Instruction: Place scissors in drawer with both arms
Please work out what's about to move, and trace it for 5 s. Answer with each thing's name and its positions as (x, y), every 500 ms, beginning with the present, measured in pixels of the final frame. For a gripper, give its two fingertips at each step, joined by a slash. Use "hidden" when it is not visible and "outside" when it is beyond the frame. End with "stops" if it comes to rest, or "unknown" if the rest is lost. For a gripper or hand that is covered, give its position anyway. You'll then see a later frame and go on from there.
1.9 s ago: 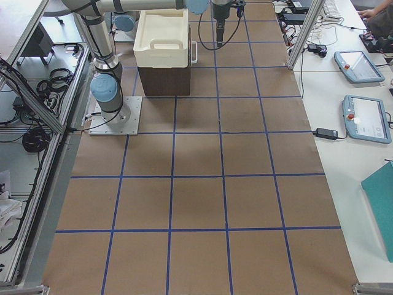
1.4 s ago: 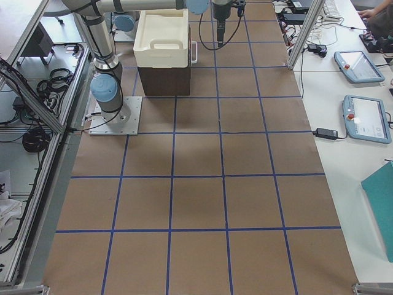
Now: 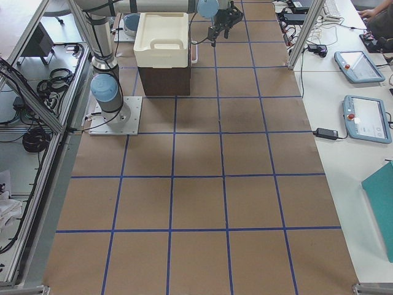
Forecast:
robot's left gripper: (214, 0)/(208, 6) (220, 11)/(211, 14) (225, 10)/(214, 11) (229, 10)/(218, 9) (231, 9)/(220, 9) (230, 10)/(219, 9) (230, 11)/(219, 11) (229, 10)/(219, 10) stops
robot's right gripper: (224, 40)/(212, 47) (221, 43)/(207, 47) (218, 46)/(204, 48) (214, 50)/(200, 50) (212, 54)/(198, 53) (209, 55)/(196, 53) (209, 55)/(196, 53) (209, 56)/(195, 53) stops

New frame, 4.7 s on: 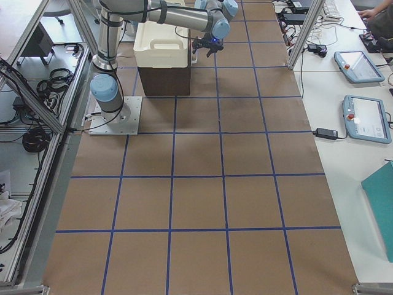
wooden drawer with white handle: (177, 55) (179, 54) (180, 54) (182, 54) (183, 55) (185, 55) (187, 55) (189, 54) (191, 54) (192, 55) (194, 55)
robot's left gripper: (227, 12)/(217, 12) (226, 12)/(218, 12) (224, 13)/(220, 13) (225, 10)/(221, 10) (224, 2)/(220, 1) outside outside outside stops
robot's right gripper: (206, 57)/(193, 54) (207, 58)/(194, 55) (210, 57)/(196, 55) (213, 56)/(199, 55) (214, 56)/(201, 54) (215, 55)/(202, 54) (217, 55)/(204, 55) (220, 55)/(207, 55) (222, 54)/(209, 54) (223, 54)/(210, 54) (225, 53)/(212, 54)

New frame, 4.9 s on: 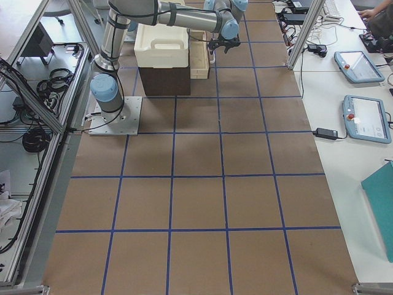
wooden drawer with white handle: (194, 55) (196, 55) (197, 55) (199, 55) (201, 55) (203, 55) (204, 55) stops
robot's right gripper: (224, 53)/(211, 54) (226, 53)/(213, 54) (227, 52)/(214, 54) (229, 53)/(216, 55) (231, 53)/(218, 55) (232, 53)/(220, 55) (234, 53)/(222, 55) stops

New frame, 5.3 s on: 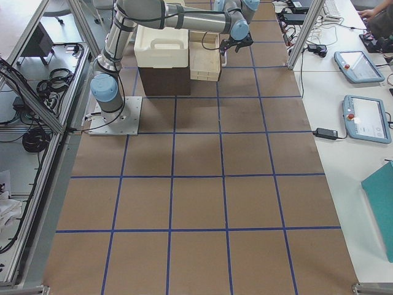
orange-handled scissors: hidden hidden hidden hidden (206, 33) (204, 36) (201, 43) (199, 48) (199, 51) (198, 54) (198, 55)
robot's left gripper: outside outside outside (209, 11)/(203, 10) (208, 29)/(203, 28) (207, 40)/(202, 40) (204, 47)/(198, 46) (201, 49)/(196, 48) (202, 50)/(195, 48) (206, 49)/(192, 46) (208, 46)/(193, 43)
robot's right gripper: (235, 53)/(222, 55) (237, 46)/(225, 51) (240, 41)/(234, 51) (238, 40)/(238, 52) (236, 41)/(239, 53) (238, 41)/(240, 53) (235, 44)/(237, 56) (235, 45)/(237, 57) (234, 45)/(236, 57) (229, 43)/(231, 55) (227, 43)/(229, 55)

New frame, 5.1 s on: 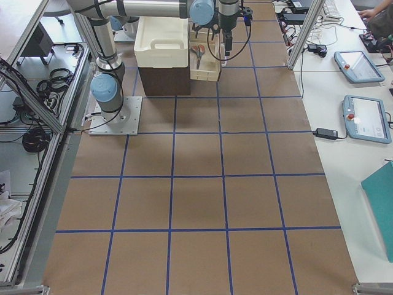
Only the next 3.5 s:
robot's left gripper: (210, 43)/(195, 40) (219, 19)/(204, 19) outside outside outside outside stops

